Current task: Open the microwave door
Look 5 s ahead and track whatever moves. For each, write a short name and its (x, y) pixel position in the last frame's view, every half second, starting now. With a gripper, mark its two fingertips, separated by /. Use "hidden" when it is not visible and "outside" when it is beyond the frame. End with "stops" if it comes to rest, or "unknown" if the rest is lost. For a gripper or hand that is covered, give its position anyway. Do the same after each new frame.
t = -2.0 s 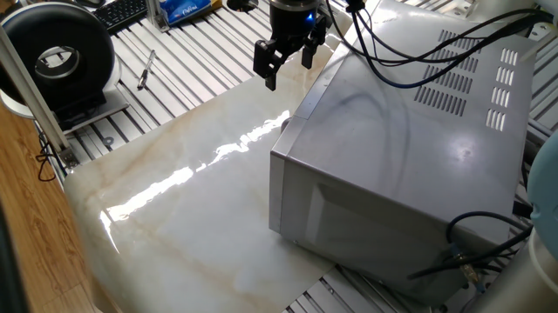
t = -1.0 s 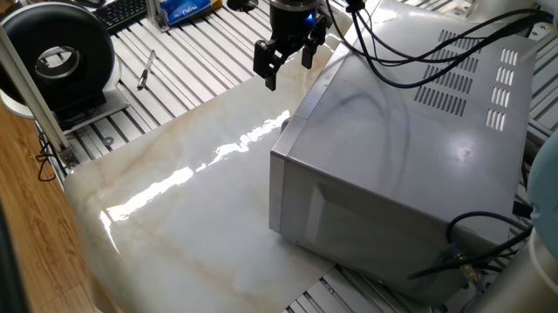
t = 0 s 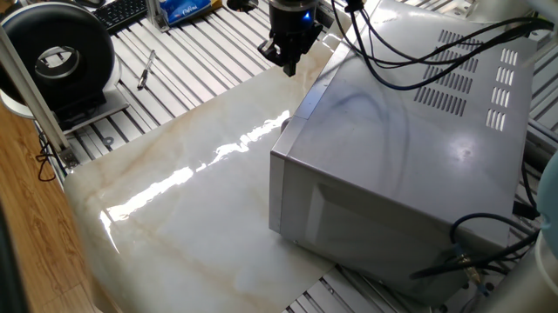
gripper: (287, 74)/(287, 74) (287, 75)/(287, 75) (280, 87)/(281, 87) (278, 92)/(279, 92) (273, 91)/(273, 91) (275, 98)/(275, 98) (276, 106)/(276, 105) stops

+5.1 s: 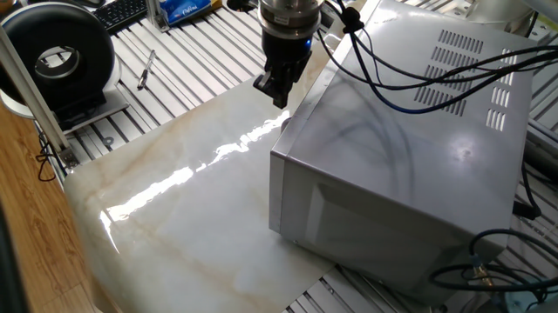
gripper: (277, 106)/(277, 106) (275, 107)/(275, 107) (270, 110)/(271, 109) (268, 114)/(276, 105) (266, 116)/(279, 102) (267, 118)/(281, 100) (270, 118)/(283, 100) (275, 127)/(288, 110) (278, 134)/(290, 118) (284, 135)/(294, 121) (289, 132)/(293, 126)

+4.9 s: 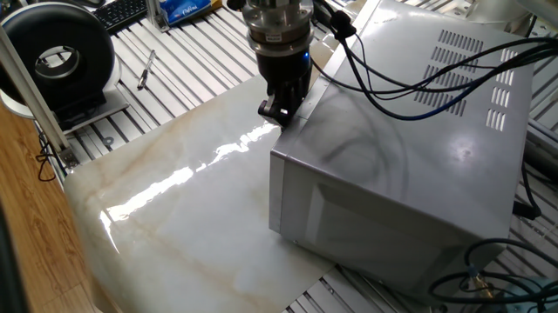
gripper: (288, 133)/(293, 126) (288, 129)/(289, 129) (301, 118)/(302, 117) (294, 121)/(297, 116) (295, 120)/(305, 98) (297, 114)/(306, 92) (288, 118)/(299, 97) (283, 121)/(294, 104) (281, 124)/(293, 108) (281, 125)/(292, 111) (282, 127)/(293, 114)

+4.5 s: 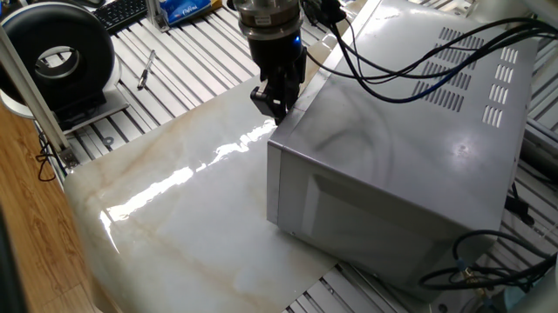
gripper: (281, 125)/(292, 111) (282, 127)/(293, 114) (280, 129)/(290, 117) (279, 130)/(290, 120) (285, 126)/(288, 123) (287, 123)/(287, 123) (284, 122)/(284, 122) (280, 120)/(280, 120) (281, 125)/(293, 111) (284, 124)/(293, 111) (277, 125)/(280, 121)

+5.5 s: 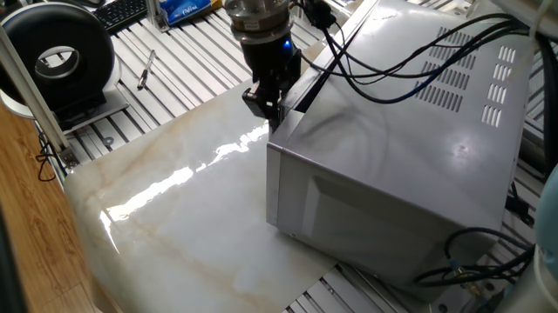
microwave door: (324, 80) (324, 80) (324, 80) (324, 80) (326, 80) (321, 79) (313, 78) (310, 77) (309, 77) (307, 76) (304, 75)
gripper: (275, 127)/(290, 110) (277, 128)/(292, 108) (280, 124)/(293, 106) (282, 116)/(294, 101) (288, 106)/(297, 94) (295, 97)/(301, 88) (304, 92)/(305, 91) (301, 93)/(301, 92) (293, 93)/(293, 92) (282, 91)/(282, 91) (282, 90)/(282, 90)

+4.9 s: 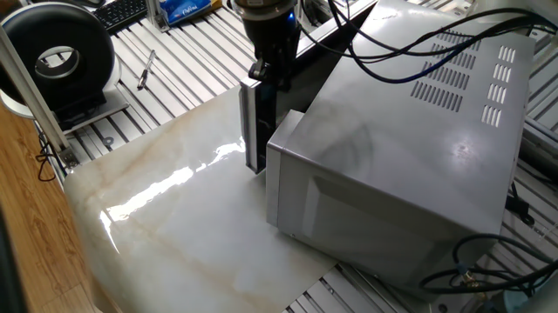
microwave door: (304, 75) (303, 74) (298, 71) (289, 67) (287, 65) (285, 65) (284, 62) (282, 61) (284, 63) stops
gripper: (282, 90)/(282, 89) (276, 90)/(276, 89) (268, 84)/(268, 84) (250, 68)/(250, 68) (240, 57)/(240, 56) (240, 62)/(240, 61) (238, 61)/(238, 61) (240, 55)/(240, 54) (240, 65)/(240, 64) (245, 72)/(245, 71) (249, 76)/(250, 75)

